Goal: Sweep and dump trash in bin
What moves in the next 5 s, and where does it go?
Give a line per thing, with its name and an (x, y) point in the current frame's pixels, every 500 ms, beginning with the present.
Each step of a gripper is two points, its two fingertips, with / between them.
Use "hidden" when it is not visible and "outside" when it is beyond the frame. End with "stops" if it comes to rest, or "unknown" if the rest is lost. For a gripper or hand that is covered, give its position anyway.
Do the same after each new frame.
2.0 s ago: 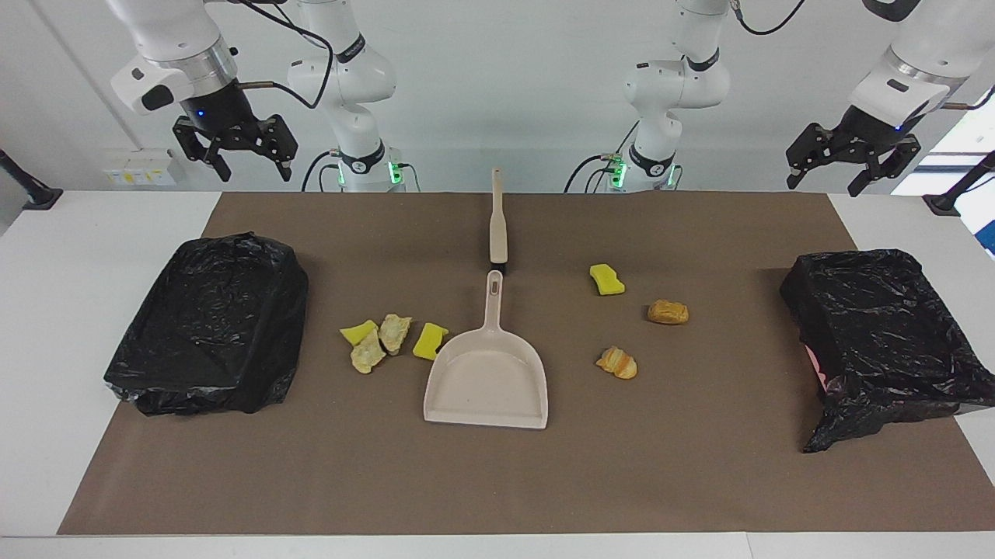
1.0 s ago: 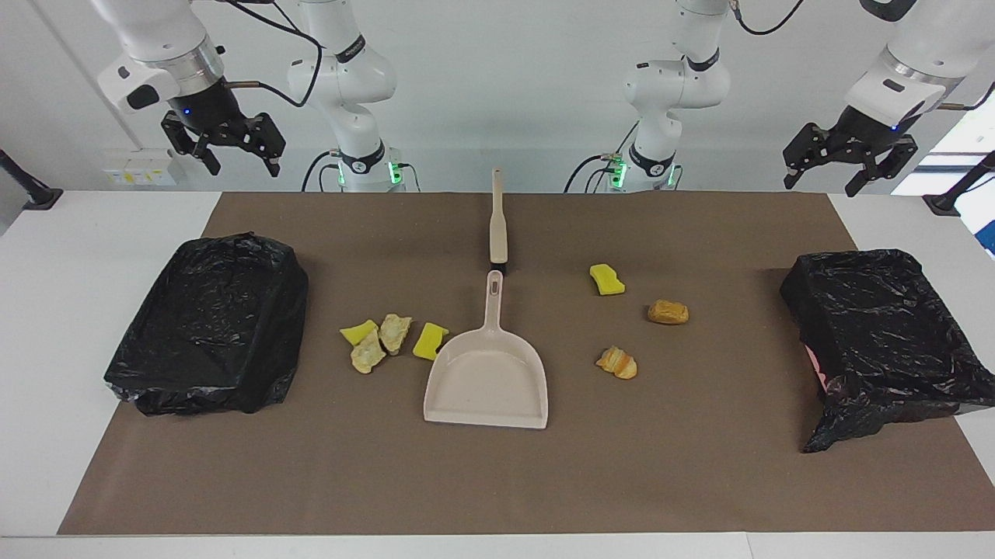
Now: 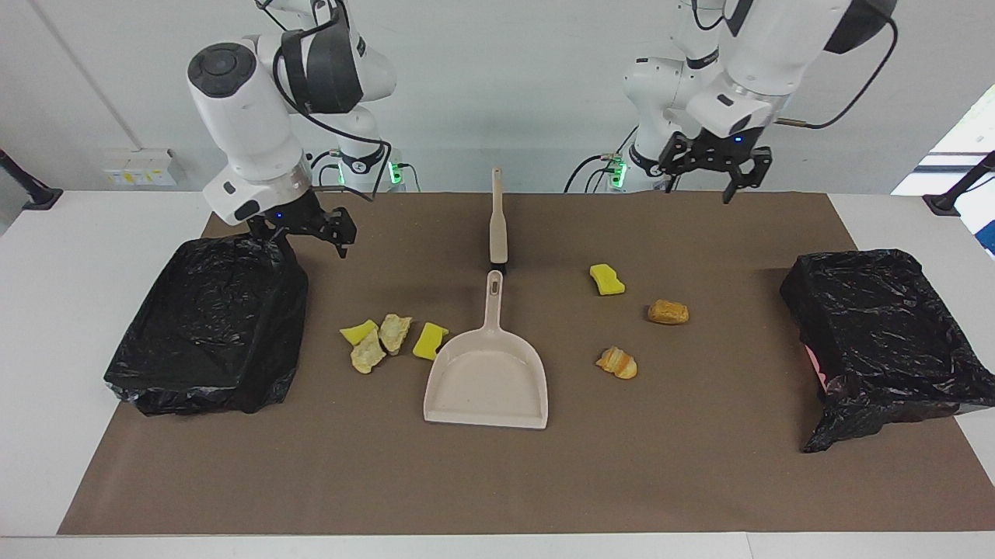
beige dustpan: (487, 373) (487, 373) (487, 373) (487, 373) (487, 373) (487, 373) (485, 375) (481, 380) (473, 321) (487, 289) (497, 277)
beige hand brush: (497, 224) (497, 224) (497, 224) (497, 224) (497, 224) (497, 224) (525, 230) (571, 243) (651, 269) (698, 277) (675, 277)
robot's left gripper: (670, 190)/(723, 199) (557, 187)/(602, 193) (505, 186)/(545, 190) (482, 189)/(519, 192) (481, 202)/(517, 203) (490, 202)/(512, 203) (506, 195)/(516, 194) (550, 209)/(561, 207) (622, 243)/(632, 238) (671, 252)/(680, 247) (654, 249)/(665, 246)
robot's right gripper: (290, 252)/(342, 254) (358, 292)/(404, 296) (412, 295)/(455, 301) (451, 297)/(493, 300) (467, 301)/(509, 302) (467, 301)/(508, 303) (481, 303)/(499, 303) (464, 307)/(478, 305) (414, 269)/(426, 259) (413, 265)/(420, 253) (428, 260)/(433, 248)

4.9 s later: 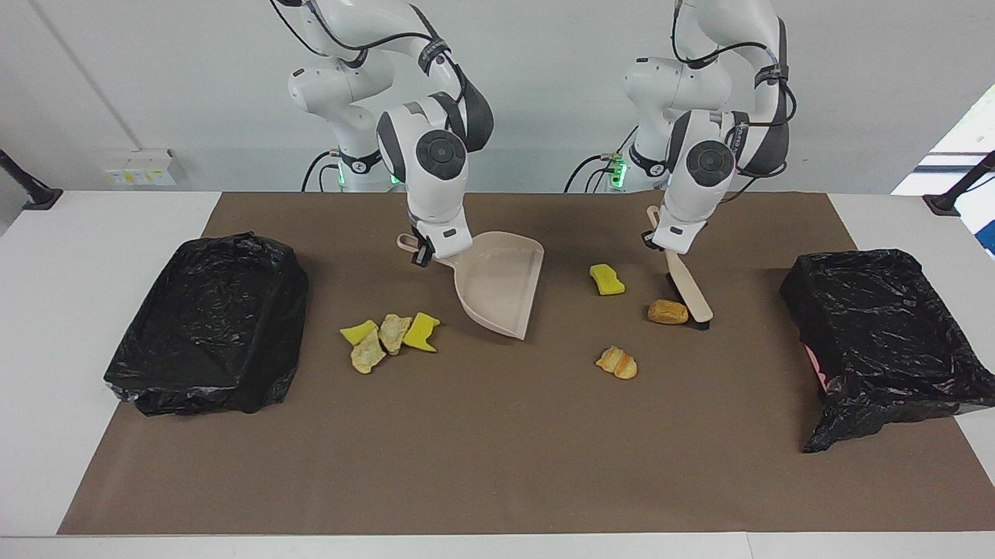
beige hand brush: (684, 276) (631, 282) (635, 278) (617, 279) (563, 265) (543, 261) (613, 308) (667, 345) (621, 323) (572, 291) (572, 280)
yellow sponge piece: (606, 279) (598, 277) (597, 276) (590, 276) (526, 267) (502, 265) stops
brown bread roll: (669, 312) (609, 309) (605, 309) (597, 309) (538, 302) (505, 304) stops
striped croissant piece: (617, 363) (617, 363) (617, 363) (617, 363) (617, 363) (617, 363) (617, 363) (617, 363) (581, 336) (540, 301) (527, 291)
robot's left gripper: (661, 249)/(672, 245) (614, 251)/(625, 250) (619, 246)/(630, 244) (605, 247)/(616, 245) (555, 237)/(565, 237) (534, 229)/(545, 230) (607, 273)/(618, 274) (669, 309)/(681, 312) (631, 295)/(642, 300) (587, 257)/(596, 263) (574, 245)/(584, 249)
robot's right gripper: (425, 260)/(430, 248) (436, 255)/(441, 244) (443, 258)/(448, 247) stops

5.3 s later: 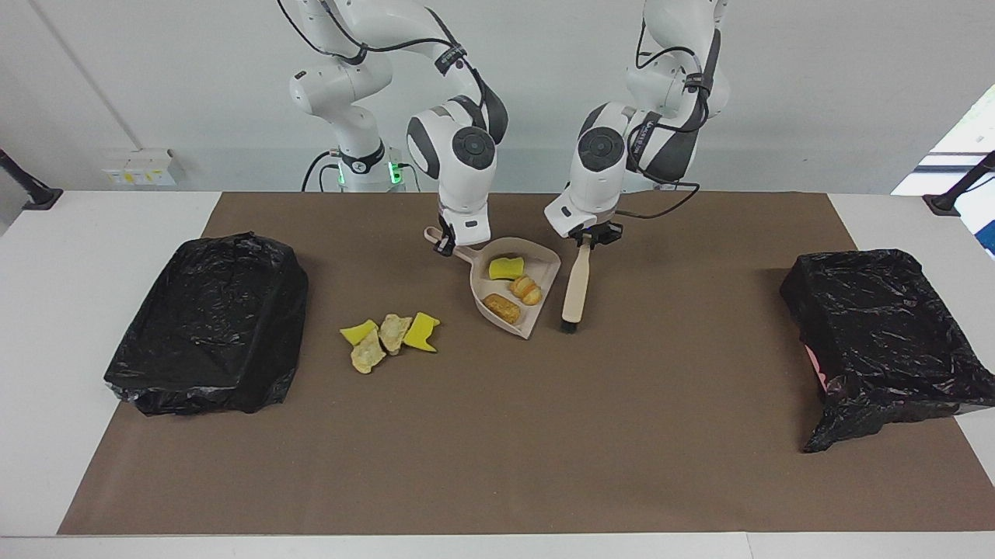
beige dustpan: (510, 279) (493, 272) (382, 259) (241, 264) (149, 289) (141, 286) (137, 284) (137, 285) (135, 285) (136, 281) (151, 243)
beige hand brush: (578, 278) (580, 261) (555, 231) (539, 223) stops
yellow sponge piece: (505, 269) (488, 259) (383, 242) (246, 244) (149, 272) (140, 269) (138, 266) (154, 268) (178, 277) (193, 291) (194, 304)
brown bread roll: (502, 307) (479, 300) (360, 292) (214, 295) (126, 323) (150, 313) (170, 308) (199, 313) (235, 313) (244, 309) (244, 309)
striped croissant piece: (525, 290) (507, 283) (401, 270) (260, 273) (169, 297) (168, 289) (171, 286) (197, 284) (228, 285) stops
robot's left gripper: (580, 245)/(591, 246) (571, 226)/(582, 226) (543, 204)/(553, 203) (527, 196)/(537, 195) (527, 196)/(537, 195) (518, 201)/(545, 201) (561, 242)/(604, 243) (658, 224)/(713, 226) (747, 193)/(806, 194) (762, 190)/(819, 192) (766, 187)/(823, 191)
robot's right gripper: (448, 253)/(454, 244) (426, 241)/(434, 231) (308, 226)/(318, 214) (169, 223)/(182, 211) (52, 259)/(66, 246) (25, 277)/(30, 262) (25, 288)/(24, 273) (23, 291)/(21, 274) (25, 256)/(30, 239) (30, 247)/(39, 232) (36, 193)/(46, 180)

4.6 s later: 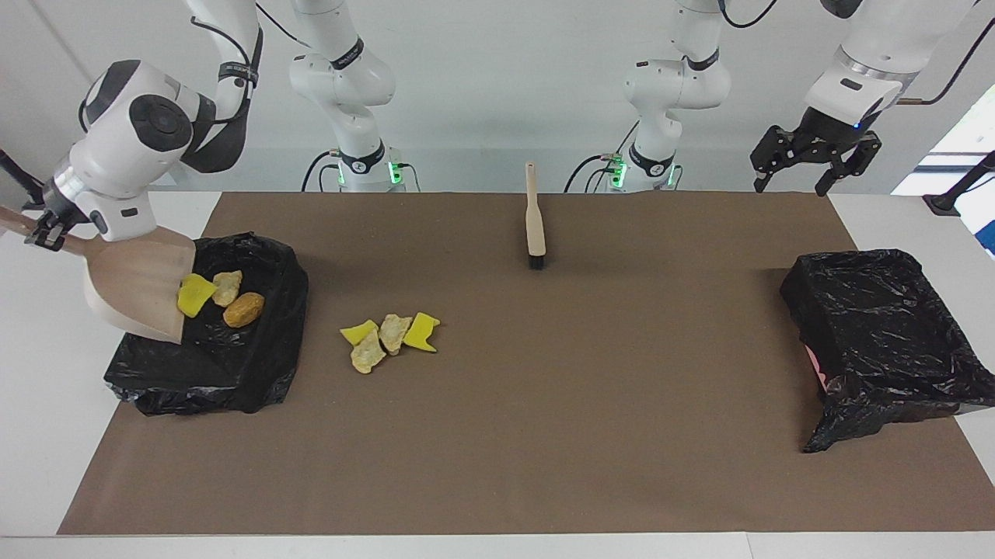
beige dustpan: (137, 279) (155, 233) (234, 247) (334, 275) (414, 308) (490, 343) (547, 370) stops
robot's left gripper: (762, 188)/(819, 191) (766, 186)/(823, 191) (766, 184)/(823, 189) (764, 183)/(822, 188) (763, 183)/(821, 187) (763, 180)/(820, 185) (762, 180)/(819, 185) (762, 180)/(819, 185) (762, 180)/(820, 186) (746, 207)/(802, 214) (676, 270)/(730, 278)
robot's right gripper: (32, 242)/(40, 227) (45, 180)/(56, 167) (144, 196)/(158, 185) (261, 213)/(276, 205) (391, 243)/(407, 240) (478, 279)/(494, 278) (534, 298)/(549, 296) (534, 306)/(548, 305) (530, 308)/(547, 307) (507, 292)/(551, 289) (488, 227)/(533, 224)

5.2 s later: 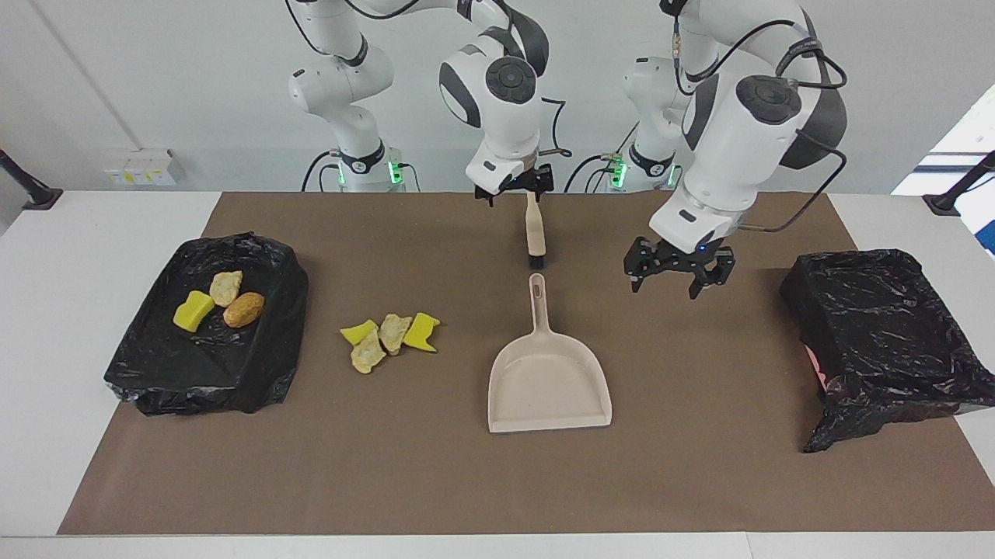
beige dustpan: (547, 377) (547, 377) (547, 377) (547, 377) (550, 379) (553, 380) (548, 376) (534, 358) (522, 337) (523, 323) (526, 312)
beige hand brush: (535, 219) (535, 219) (535, 219) (535, 219) (525, 217) (483, 223) (418, 248) (360, 294) (339, 321) (385, 315) (443, 302)
yellow sponge piece: (421, 331) (421, 331) (421, 331) (421, 331) (421, 331) (421, 331) (421, 331) (421, 331) (421, 331) (464, 320) (514, 308)
small yellow sponge wedge: (358, 331) (358, 331) (358, 331) (358, 331) (358, 331) (358, 331) (358, 331) (358, 331) (359, 331) (406, 316) (462, 298)
pale bread chunk: (395, 332) (395, 332) (395, 332) (395, 332) (395, 332) (395, 332) (395, 332) (395, 332) (395, 332) (437, 318) (487, 303)
pale bread chunk: (367, 354) (367, 354) (367, 354) (367, 354) (367, 354) (367, 354) (367, 354) (367, 354) (367, 354) (412, 339) (466, 322)
robot's left gripper: (639, 288)/(691, 294) (559, 309)/(607, 312) (531, 315)/(575, 317) (525, 319)/(565, 320) (538, 321)/(552, 321) (550, 322)/(565, 324) (565, 319)/(579, 323) (574, 311)/(585, 321) (572, 303)/(580, 314) (575, 287)/(581, 298) (576, 282)/(581, 293)
robot's right gripper: (493, 204)/(535, 200) (507, 191)/(544, 189) (515, 191)/(550, 190) (526, 191)/(539, 191) (525, 191)/(535, 191) (487, 178)/(497, 179) (416, 209)/(426, 211) (347, 257)/(359, 258) (322, 284)/(334, 284) (367, 285)/(379, 285) (437, 267)/(448, 267)

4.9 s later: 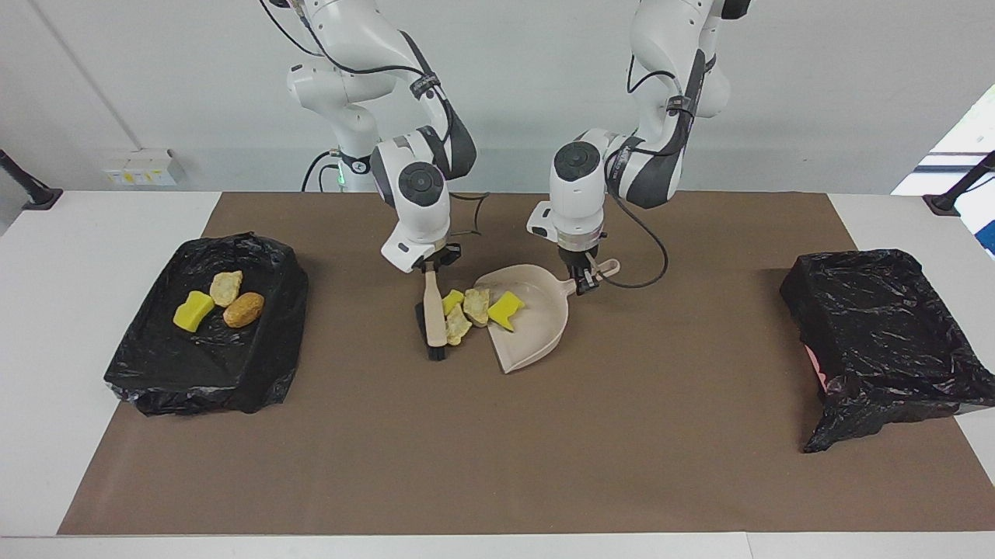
beige dustpan: (525, 312) (531, 309) (543, 311) (552, 312) (573, 317) (651, 310) (762, 298) (861, 292) (909, 303) (942, 303) (961, 293)
beige hand brush: (432, 306) (488, 284) (462, 264) (452, 235) (485, 222) (497, 219) stops
yellow sponge piece: (505, 309) (551, 303) (561, 306) (571, 309) (595, 314) (677, 309) (787, 292) (883, 284) (938, 295) (929, 309) (897, 323)
small yellow sponge wedge: (451, 301) (508, 286) (499, 287) (513, 289) (534, 290) (614, 281) (717, 270) (807, 265) (857, 277) (863, 285) (847, 287)
pale bread chunk: (477, 304) (531, 295) (541, 298) (551, 302) (573, 306) (652, 299) (758, 284) (849, 278) (900, 289) (895, 302) (868, 311)
pale bread chunk: (456, 325) (512, 312) (518, 315) (527, 317) (548, 318) (629, 311) (742, 301) (838, 295) (881, 309) (870, 318) (841, 320)
robot's left gripper: (575, 283)/(581, 293) (579, 282)/(584, 292) (594, 289)/(598, 300) (606, 295)/(610, 306) (631, 299)/(635, 311) (707, 291)/(714, 303) (816, 271)/(828, 283) (928, 258)/(944, 270) outside outside outside
robot's right gripper: (425, 270)/(436, 269) (486, 249)/(497, 248) (458, 223)/(470, 222) (444, 193)/(455, 193) (483, 190)/(494, 190) (495, 188)/(504, 187) (489, 194)/(499, 193) (482, 194)/(511, 194) (447, 222)/(488, 225) (404, 225)/(448, 232) (335, 214)/(384, 221)

